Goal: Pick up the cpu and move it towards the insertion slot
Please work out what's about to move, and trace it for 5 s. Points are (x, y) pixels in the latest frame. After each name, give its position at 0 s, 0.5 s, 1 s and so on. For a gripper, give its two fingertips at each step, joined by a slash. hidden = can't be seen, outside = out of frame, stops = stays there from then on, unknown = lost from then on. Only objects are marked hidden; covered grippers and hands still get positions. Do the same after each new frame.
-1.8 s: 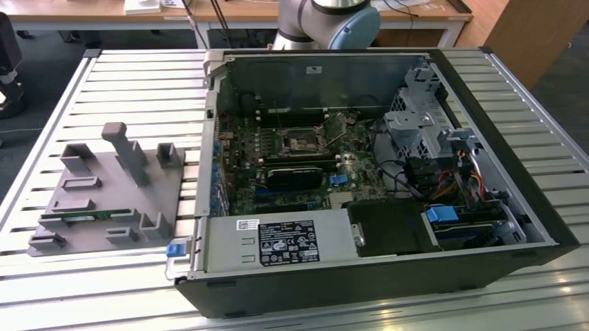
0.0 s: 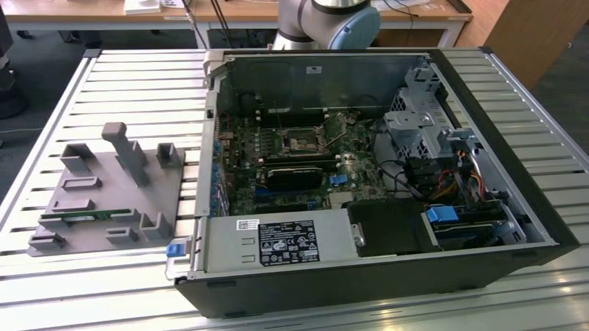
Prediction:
square silver CPU: hidden hidden hidden (0, 85) (1, 84) (2, 84) (8, 84) (16, 84) (21, 84) (26, 84) (33, 84)
gripper: (4, 84)/outside (7, 83)/outside (10, 83)/outside (16, 83)/outside (22, 83)/outside (29, 83)/outside (35, 83)/outside (41, 83)/(0, 84) (47, 82)/(6, 84) (53, 82)/(12, 83) (59, 82)/(18, 83)

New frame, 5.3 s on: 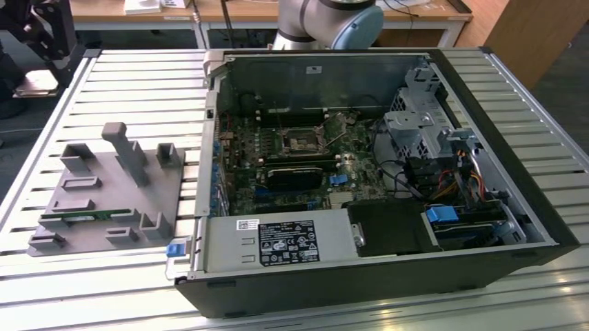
square silver CPU: (37, 84) (43, 83) (48, 83) (53, 83) (59, 83) (64, 82) (69, 82) (75, 82) (82, 82) (87, 81) (91, 81)
gripper: (62, 82)/(22, 83) (68, 82)/(28, 83) (74, 82)/(34, 83) (79, 82)/(39, 83) (84, 81)/(44, 83) (89, 81)/(50, 83) (94, 81)/(55, 82) (99, 81)/(60, 82) (105, 81)/(66, 82) (110, 81)/(71, 82) (116, 81)/(77, 82)

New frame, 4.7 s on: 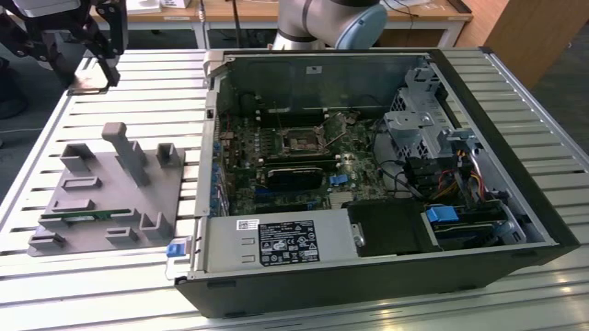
square silver CPU: (88, 81) (94, 81) (99, 81) (104, 81) (108, 81) (113, 80) (118, 80) (122, 80) (126, 80) (131, 79) (134, 79)
gripper: (112, 81)/(73, 82) (118, 81)/(79, 82) (122, 80)/(84, 82) (127, 80)/(89, 82) (132, 80)/(94, 81) (136, 80)/(98, 81) (141, 80)/(102, 81) (145, 79)/(107, 81) (149, 79)/(111, 80) (153, 79)/(115, 80) (156, 78)/(119, 80)

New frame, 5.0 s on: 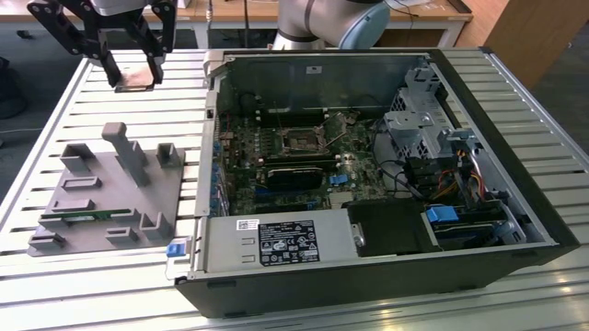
square silver CPU: (134, 79) (138, 78) (141, 78) (144, 78) (147, 78) (150, 78) (153, 78) (157, 78) (162, 77) (168, 76) (174, 76)
gripper: (156, 78)/(119, 80) (160, 78)/(122, 79) (163, 78)/(125, 79) (165, 78)/(128, 79) (168, 78)/(131, 79) (171, 78)/(134, 79) (173, 78)/(136, 79) (177, 77)/(140, 79) (182, 77)/(146, 78) (189, 76)/(153, 77) (194, 75)/(158, 76)

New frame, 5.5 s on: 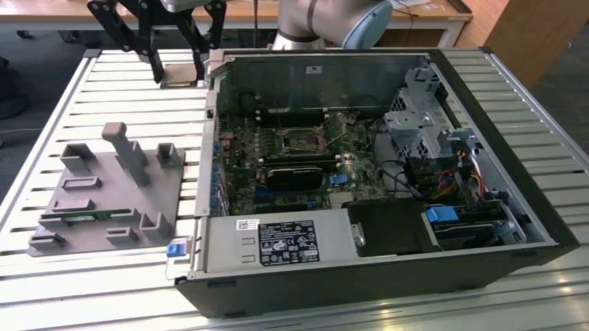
square silver CPU: (179, 75) (184, 75) (189, 74) (193, 74) (198, 73) (202, 73) (207, 72) (213, 71) (217, 69) (222, 68) (226, 65)
gripper: (199, 75)/(163, 76) (204, 74)/(168, 75) (208, 74)/(172, 75) (212, 73)/(177, 74) (217, 73)/(182, 74) (222, 73)/(187, 74) (227, 72)/(192, 73) (231, 71)/(197, 72) (235, 69)/(201, 70) (240, 67)/(206, 68) (244, 65)/(210, 66)

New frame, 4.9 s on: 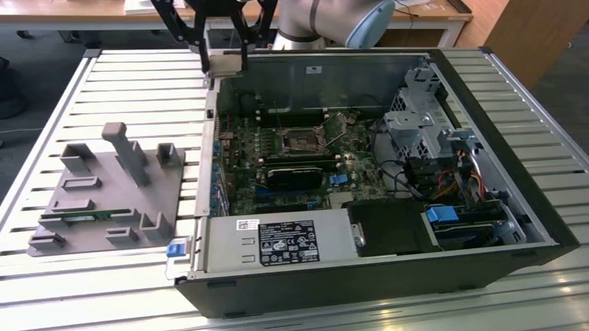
square silver CPU: (225, 66) (230, 63) (235, 61) (241, 60) (249, 58) (259, 56) (269, 54) (277, 52) (283, 50) (290, 47) (296, 45)
gripper: (243, 65)/(209, 66) (247, 64)/(214, 64) (252, 61)/(219, 62) (258, 60)/(225, 60) (265, 58)/(233, 59) (279, 55)/(247, 56) (286, 54)/(255, 54) (292, 52)/(261, 52) (299, 49)/(268, 50) (304, 47)/(274, 47) (310, 45)/(281, 45)

